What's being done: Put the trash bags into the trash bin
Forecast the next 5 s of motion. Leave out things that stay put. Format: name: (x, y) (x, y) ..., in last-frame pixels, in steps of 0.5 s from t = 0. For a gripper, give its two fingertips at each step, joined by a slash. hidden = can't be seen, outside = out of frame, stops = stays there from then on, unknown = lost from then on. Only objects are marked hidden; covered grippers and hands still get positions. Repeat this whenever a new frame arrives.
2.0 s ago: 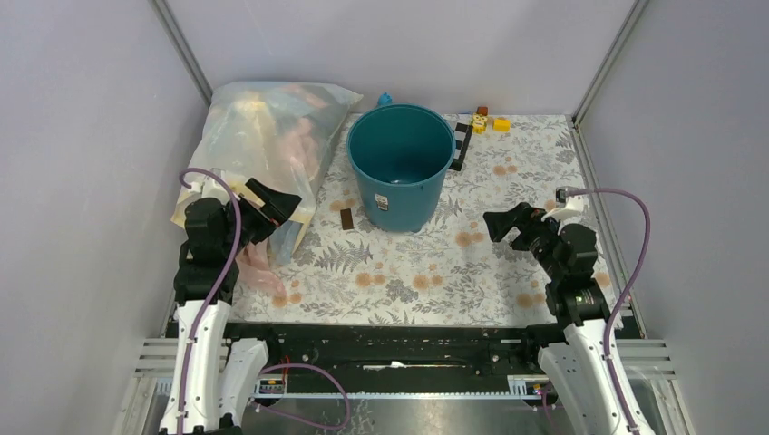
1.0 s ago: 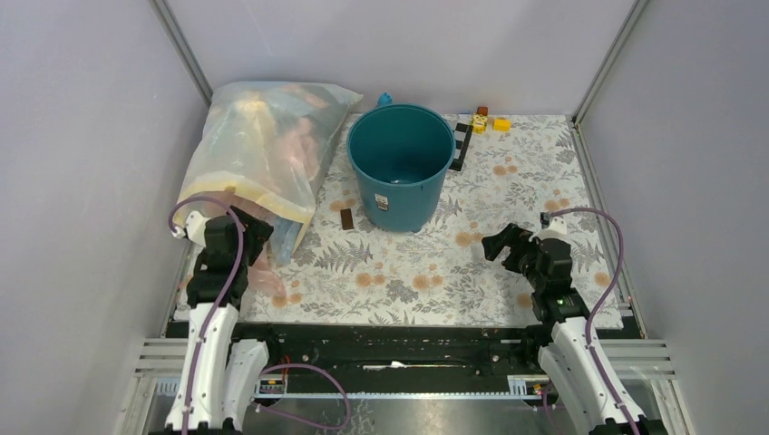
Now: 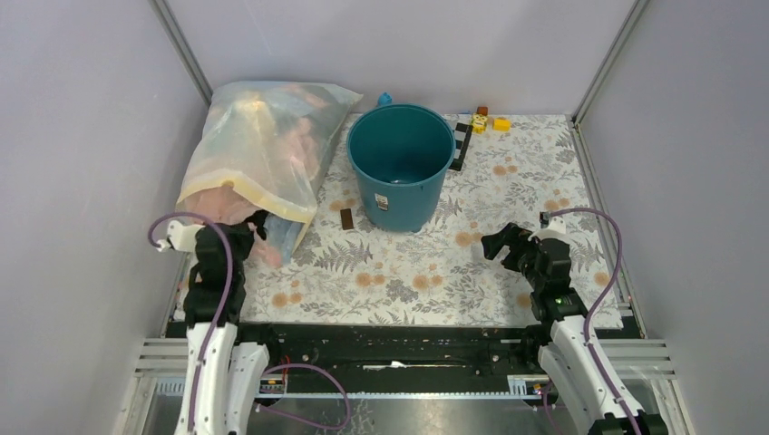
pink plastic trash bag: (238, 224) (283, 207) (349, 219) (458, 240) (436, 247) (434, 258) (431, 258) (431, 256) (433, 256) (437, 261) (436, 264)
robot's left gripper: (244, 224)/(244, 224) (299, 188)/(299, 188) (373, 228)/(373, 228) (458, 269)/(458, 269) (389, 274)/(389, 275) (375, 275)/(393, 283) (352, 266)/(379, 274) (338, 263)/(355, 264) (342, 256)/(342, 256) (356, 268)/(356, 268) (364, 269)/(364, 269)
robot's right gripper: (483, 238)/(509, 245) (484, 233)/(511, 240) (482, 236)/(508, 243) (481, 237)/(507, 243) (469, 242)/(492, 244) (462, 248)/(480, 249) (469, 247)/(475, 247) (474, 248)/(474, 248) (508, 226)/(509, 227) (475, 229)/(493, 232) (438, 264)/(465, 259)

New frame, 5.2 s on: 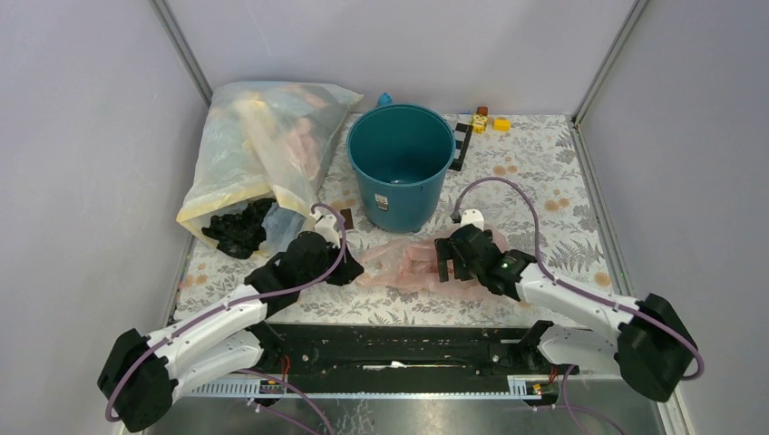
pink plastic trash bag: (435, 266) (417, 252) (402, 263) (400, 264) (405, 258) (410, 252) (405, 261) (398, 266) (392, 266) (388, 268) (377, 267)
robot's left gripper: (363, 268)/(363, 268) (334, 242)/(334, 242) (322, 245)/(322, 245) (326, 247)/(326, 247) (318, 247)/(318, 247) (310, 253)/(310, 253) (340, 249)/(340, 249) (329, 235)/(329, 235) (299, 244)/(299, 244) (303, 244)/(303, 244) (338, 225)/(338, 225)
robot's right gripper: (441, 267)/(472, 261) (466, 241)/(498, 243) (461, 242)/(492, 244) (447, 273)/(476, 273) (465, 276)/(465, 276) (503, 240)/(503, 240) (484, 244)/(484, 244) (429, 251)/(446, 247) (442, 262)/(468, 259) (447, 272)/(472, 269) (405, 296)/(423, 286)

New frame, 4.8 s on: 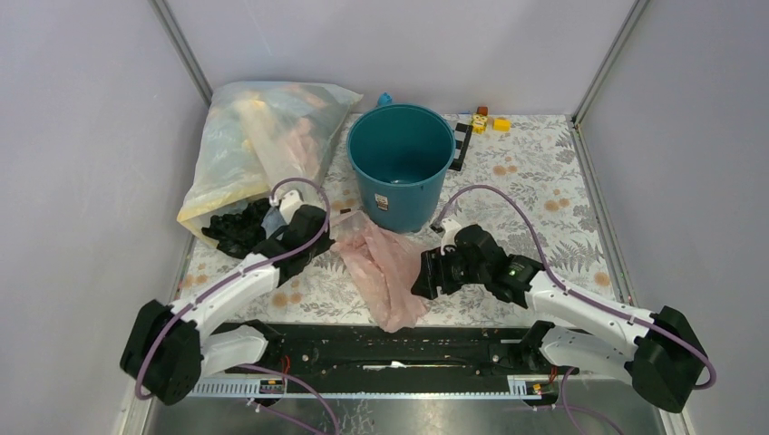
pink plastic trash bag: (381, 268) (380, 266) (384, 267) (380, 264) (375, 256) (375, 251) (381, 246) (391, 254) (375, 262) stops
robot's left gripper: (326, 236)/(326, 236) (326, 226)/(343, 219) (337, 248)/(359, 245) (385, 302)/(406, 311) (417, 319)/(436, 331) (403, 294)/(430, 301) (389, 267)/(399, 267) (351, 264)/(351, 264) (334, 271)/(334, 271) stops
robot's right gripper: (412, 291)/(428, 283) (418, 272)/(446, 266) (429, 265)/(451, 267) (421, 269)/(423, 269) (409, 259)/(409, 259) (409, 253)/(409, 253) (412, 252)/(412, 252) (452, 243)/(455, 245) (450, 256)/(476, 266) (427, 305)/(440, 304) (407, 310)/(421, 307)

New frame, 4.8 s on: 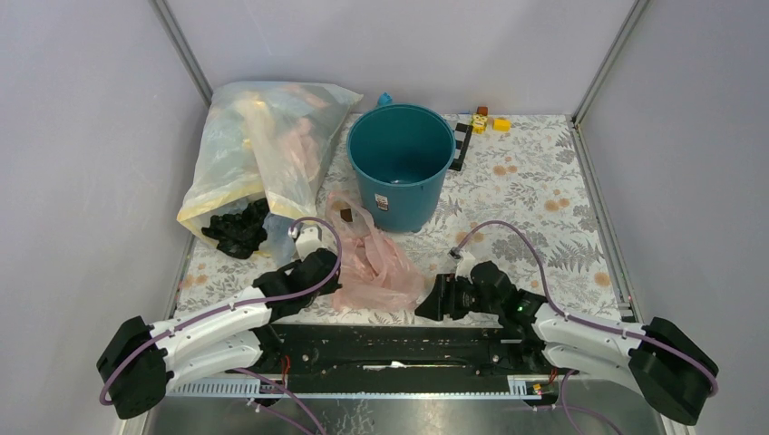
pink plastic trash bag: (371, 262) (375, 257) (384, 257) (394, 252) (395, 236) (392, 229) (386, 239) (392, 247) (408, 258) (402, 252) (396, 239)
teal trash bin: (400, 166) (400, 166) (400, 166) (400, 166) (400, 166) (400, 166) (400, 166) (400, 166) (400, 166) (400, 165) (393, 152)
robot's left gripper: (335, 275)/(335, 275) (336, 275)/(336, 275) (324, 266)/(324, 266) (294, 247)/(294, 247) (306, 212)/(306, 212) (292, 198)/(292, 198) (299, 199)/(299, 199) (307, 219)/(308, 219) (363, 271)/(363, 271) (364, 253)/(364, 253) (352, 212)/(352, 212)
robot's right gripper: (415, 312)/(429, 309) (405, 302)/(410, 301) (446, 274)/(446, 274) (494, 258)/(494, 258) (477, 237)/(477, 237) (480, 243)/(480, 243) (442, 274)/(460, 267) (451, 254)/(484, 254) (440, 241)/(475, 241) (406, 214)/(438, 217) (387, 184)/(414, 188)

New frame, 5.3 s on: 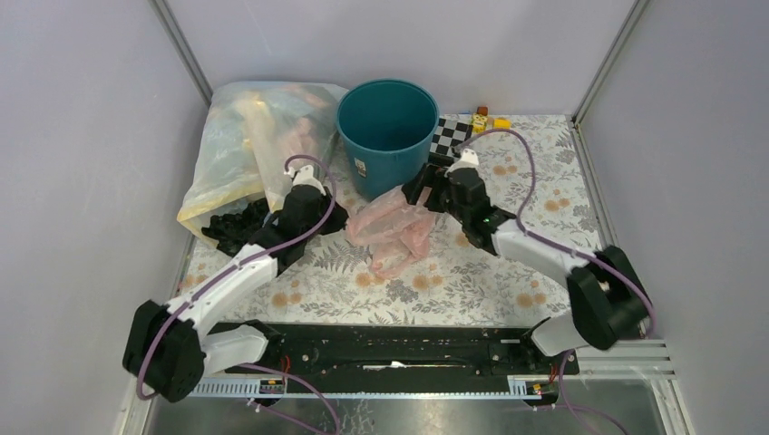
pink plastic trash bag: (393, 230) (414, 241) (434, 258) (435, 258) (432, 255) (428, 250) (426, 251) (424, 251) (424, 252) (426, 253) (435, 250)
robot's left gripper: (348, 212)/(348, 212) (410, 268)/(410, 268) (397, 298)/(397, 298) (381, 292)/(400, 303) (348, 247)/(371, 250) (370, 277)/(397, 290) (362, 251)/(386, 260) (349, 218)/(369, 218) (358, 214)/(378, 214) (367, 218)/(367, 217) (373, 208)/(373, 208)
robot's right gripper: (404, 187)/(431, 192) (448, 221)/(477, 230) (477, 244)/(510, 255) (455, 236)/(487, 238) (449, 252)/(475, 251) (453, 257)/(478, 258) (452, 259)/(477, 261) (455, 260)/(479, 262) (454, 260)/(477, 263) (456, 257)/(480, 260) (457, 225)/(485, 228)

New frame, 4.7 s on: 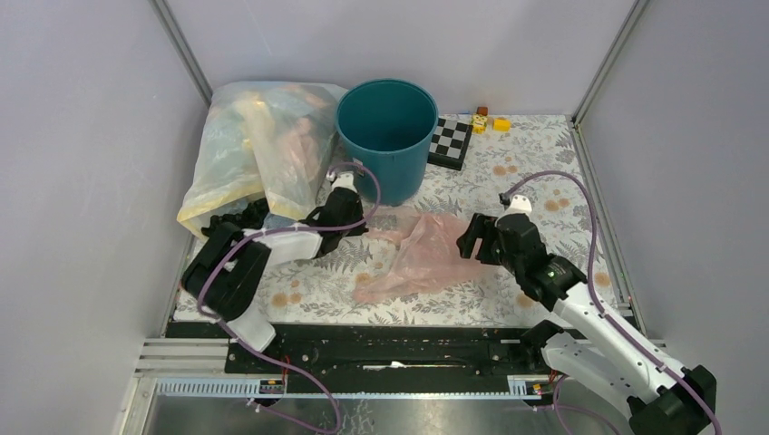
pink plastic trash bag: (428, 254) (442, 248) (427, 269) (433, 277) (437, 278) (443, 274) (444, 273) (448, 266) (453, 252) (442, 248) (435, 244)
robot's left gripper: (364, 220)/(364, 220) (386, 203)/(386, 203) (404, 207)/(404, 207) (413, 251)/(413, 251) (401, 250)/(401, 250) (401, 245)/(401, 245) (402, 240)/(402, 240) (401, 227)/(401, 227) (359, 223)/(359, 223) (338, 216)/(338, 216) (335, 213)/(335, 213)
robot's right gripper: (458, 240)/(485, 244) (460, 209)/(489, 214) (474, 193)/(505, 202) (454, 243)/(478, 243) (444, 256)/(469, 252) (447, 254)/(467, 249) (447, 258)/(463, 254) (459, 253)/(459, 253) (513, 222)/(513, 222) (540, 219)/(549, 225) (517, 232)/(531, 239)

